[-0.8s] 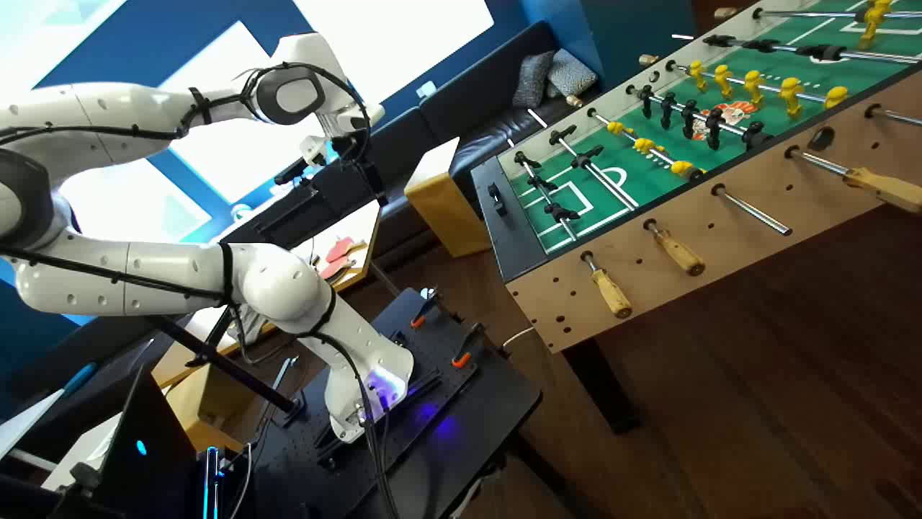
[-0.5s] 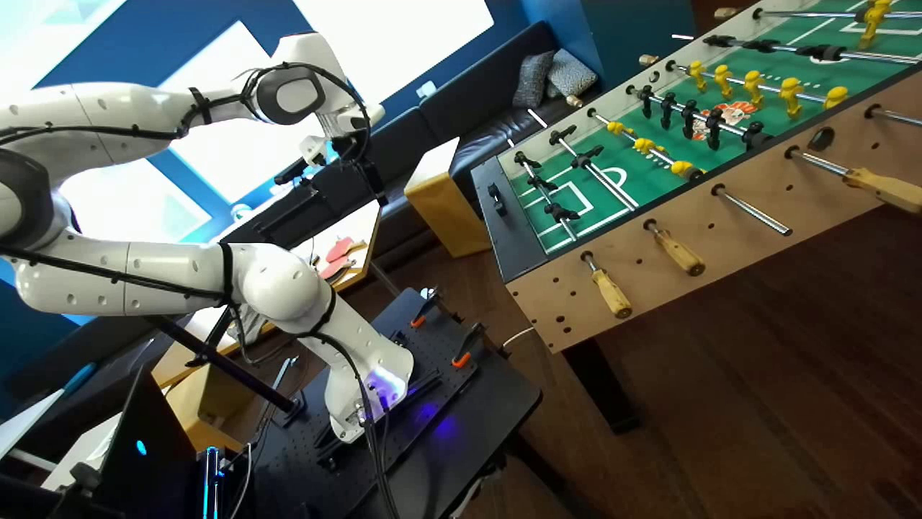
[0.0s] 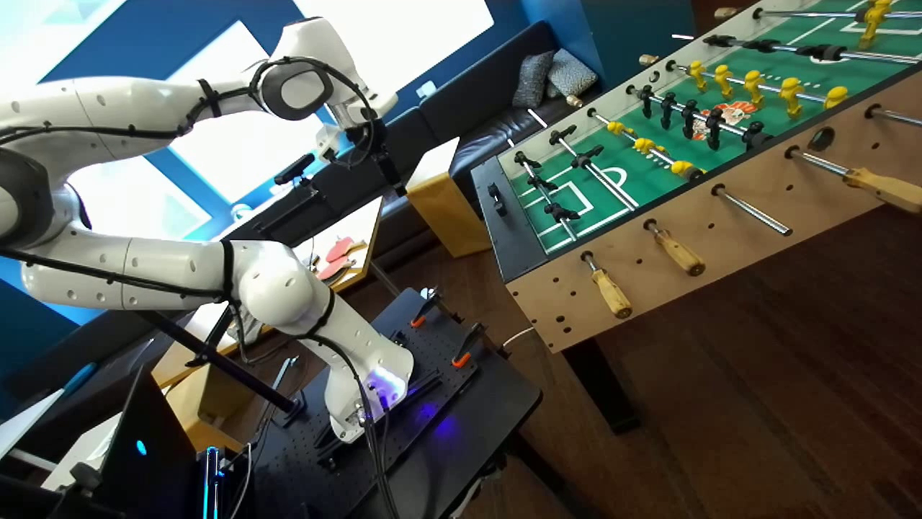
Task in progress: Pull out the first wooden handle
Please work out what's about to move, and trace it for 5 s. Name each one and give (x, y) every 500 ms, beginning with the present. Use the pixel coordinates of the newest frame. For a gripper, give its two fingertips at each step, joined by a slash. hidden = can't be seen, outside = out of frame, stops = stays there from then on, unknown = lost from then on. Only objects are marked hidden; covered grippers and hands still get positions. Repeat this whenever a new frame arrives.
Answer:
gripper: (405, 192)/(396, 177) (465, 183)/(463, 159) (504, 210)/(514, 179) (510, 209)/(524, 176) (543, 242)/(571, 204) (557, 299)/(597, 273) (561, 305)/(603, 282) (569, 305)/(609, 282) (582, 302)/(623, 280) (605, 305)/(632, 291) (610, 308)/(627, 299)

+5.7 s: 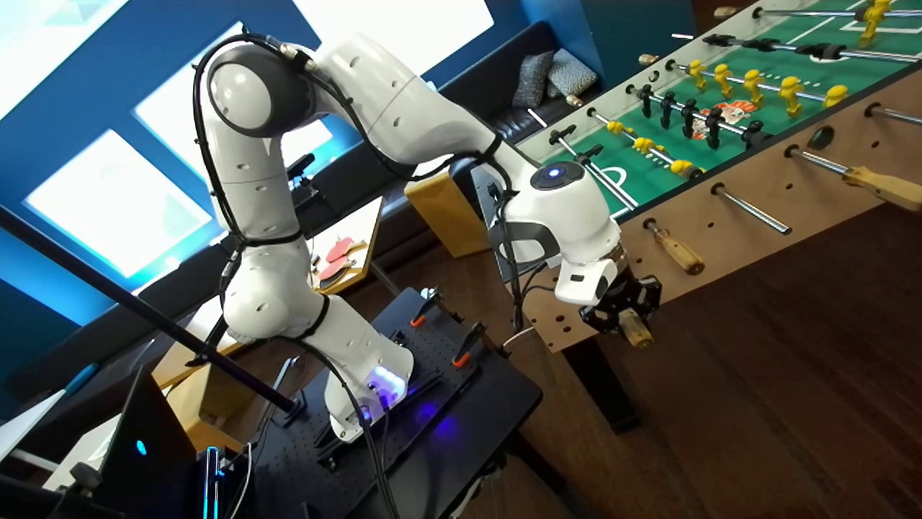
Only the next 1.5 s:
wooden foosball handle: (631, 323) (650, 353) (655, 360) hidden
gripper: (626, 336)/(645, 327) (645, 369)/(666, 360) (647, 373)/(669, 364) (644, 431)/(718, 422)

